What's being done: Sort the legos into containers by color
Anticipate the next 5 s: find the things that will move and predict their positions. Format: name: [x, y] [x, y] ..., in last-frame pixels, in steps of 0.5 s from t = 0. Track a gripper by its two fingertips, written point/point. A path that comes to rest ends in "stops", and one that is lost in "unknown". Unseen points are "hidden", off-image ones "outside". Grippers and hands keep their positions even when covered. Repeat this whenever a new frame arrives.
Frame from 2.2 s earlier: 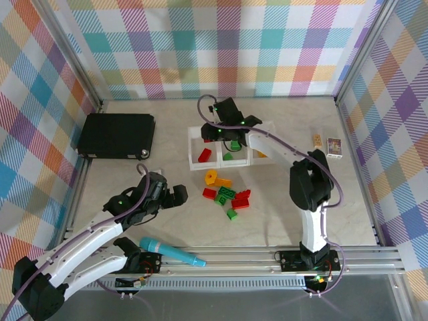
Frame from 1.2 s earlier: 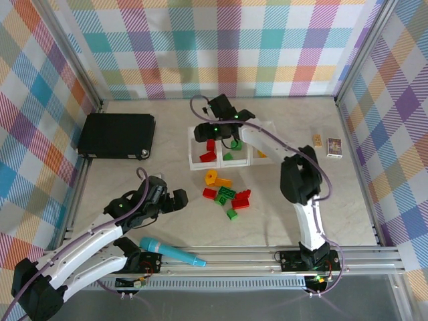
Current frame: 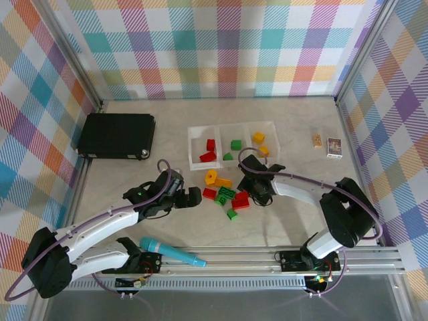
red sloped brick: [243, 195] [241, 196] [231, 179] [220, 161] [209, 143] [202, 145] [197, 146] stops
robot's left gripper: [175, 197]/[197, 195] [173, 199]/[195, 197] [172, 200]/[195, 198] [170, 200]/[193, 198] [169, 200]/[192, 197] [168, 200]/[191, 197] [166, 202]/[189, 198] [171, 201]/[194, 199] [169, 199]/[192, 197] [162, 203]/[185, 200] [161, 205]/[184, 203]
robot's right gripper: [244, 189]/[258, 198] [242, 191]/[250, 196] [242, 189]/[246, 192] [233, 155]/[238, 157] [206, 132]/[211, 132] [198, 134]/[202, 133] [195, 136]/[209, 133] [222, 142]/[240, 140] [247, 198]/[257, 180] [244, 210]/[246, 190] [242, 215]/[241, 196]

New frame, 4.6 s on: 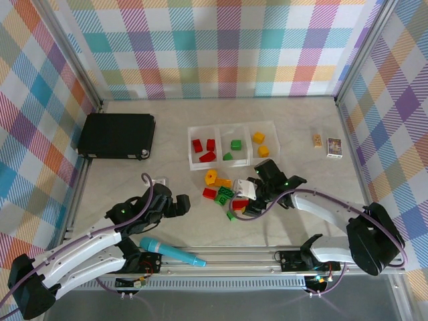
long red brick: [241, 205] [240, 205] [239, 206] [237, 202] [211, 153] [202, 141] [202, 148] [201, 154] stops
robot's left gripper: [162, 203]/[185, 200] [161, 205]/[184, 203] [160, 205]/[183, 202] [160, 204]/[182, 201] [157, 203]/[180, 199] [158, 204]/[180, 200] [157, 204]/[179, 201] [159, 206]/[181, 203] [165, 208]/[188, 206] [172, 204]/[194, 202] [173, 203]/[194, 201]
robot's right gripper: [243, 209]/[245, 190] [241, 215]/[241, 196] [241, 216]/[240, 200] [241, 209]/[240, 202] [214, 156]/[217, 150] [196, 141]/[201, 138] [198, 142]/[203, 141] [198, 138]/[210, 138] [215, 138]/[233, 138] [239, 193]/[258, 197] [232, 211]/[250, 223]

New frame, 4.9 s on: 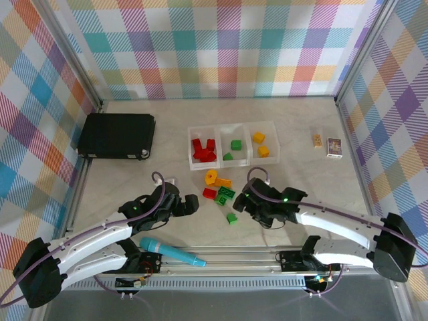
small light green brick: [231, 218] [228, 218] [225, 217] [225, 217] [225, 217] hidden hidden [236, 133] [232, 136] [229, 144] hidden
robot's left gripper: [173, 204]/[195, 201] [171, 203]/[193, 200] [169, 206]/[191, 203] [166, 206]/[188, 203] [165, 207]/[187, 205] [162, 208]/[184, 205] [160, 207]/[183, 205] [161, 207]/[184, 206] [163, 204]/[187, 203] stops
robot's right gripper: [238, 207]/[257, 217] [229, 216]/[244, 230] [224, 213]/[237, 227] [226, 205]/[239, 215] [222, 212]/[236, 219] [226, 215]/[233, 218] [230, 205]/[236, 207] [241, 142]/[247, 144] [227, 132]/[233, 133] [225, 137]/[236, 139] [226, 135]/[240, 137]

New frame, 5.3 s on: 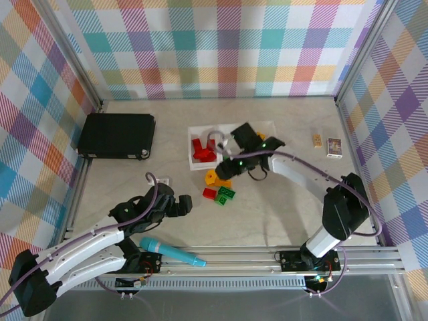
long dark green brick: [227, 193] [227, 193] [226, 192] [226, 185] [227, 159] [228, 134] [227, 137] [228, 141] stops
robot's left gripper: [164, 202]/[187, 200] [164, 202]/[187, 200] [161, 204]/[183, 201] [159, 204]/[182, 201] [159, 205]/[182, 202] [161, 206]/[184, 202] [160, 205]/[183, 202] [164, 202]/[187, 201] [178, 201]/[202, 201] [205, 211]/[228, 203] [212, 203]/[228, 190]
robot's right gripper: [220, 173]/[231, 166] [228, 197]/[233, 182] [230, 203]/[233, 190] [232, 196]/[234, 189] [234, 191]/[237, 184] [232, 144]/[236, 139] [230, 141]/[236, 139] [228, 143]/[240, 139] [241, 146]/[257, 142] [258, 172]/[277, 163] [258, 181]/[276, 173]

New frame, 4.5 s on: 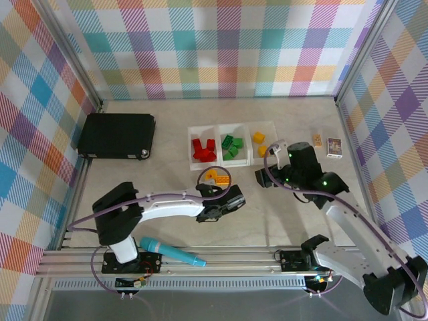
robot's left gripper: [205, 211]/[227, 203] [212, 204]/[228, 190] [215, 205]/[227, 192] [215, 205]/[224, 198] [224, 194]/[230, 192] [234, 149]/[241, 148] [229, 138]/[237, 137] [228, 136]/[245, 134] [202, 138]/[226, 135] [182, 189]/[206, 184] [192, 204]/[210, 192]
robot's right gripper: [259, 172]/[277, 164] [258, 181]/[276, 173] [261, 177]/[279, 170] [264, 177]/[283, 170] [269, 174]/[288, 168] [286, 171]/[308, 169] [286, 175]/[307, 175] [281, 179]/[302, 181] [268, 181]/[287, 183] [266, 180]/[285, 183] [270, 185]/[289, 187]

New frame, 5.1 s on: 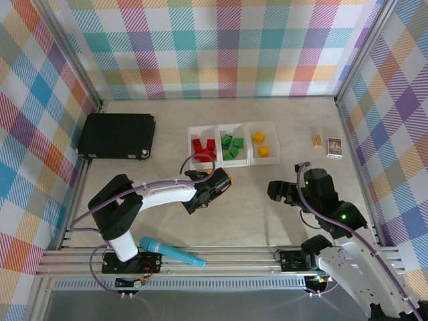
medium red brick: hidden hidden hidden hidden hidden [205, 147] [202, 143] hidden [201, 139] stops
robot's left gripper: [193, 204]/[211, 192] [206, 197]/[221, 186] [204, 195]/[216, 187] [206, 191]/[213, 188] [211, 164]/[219, 162] [197, 140]/[205, 138] [196, 139]/[209, 136] [191, 138]/[213, 134] [196, 168]/[221, 168] [201, 179]/[223, 180] [202, 173]/[220, 173]

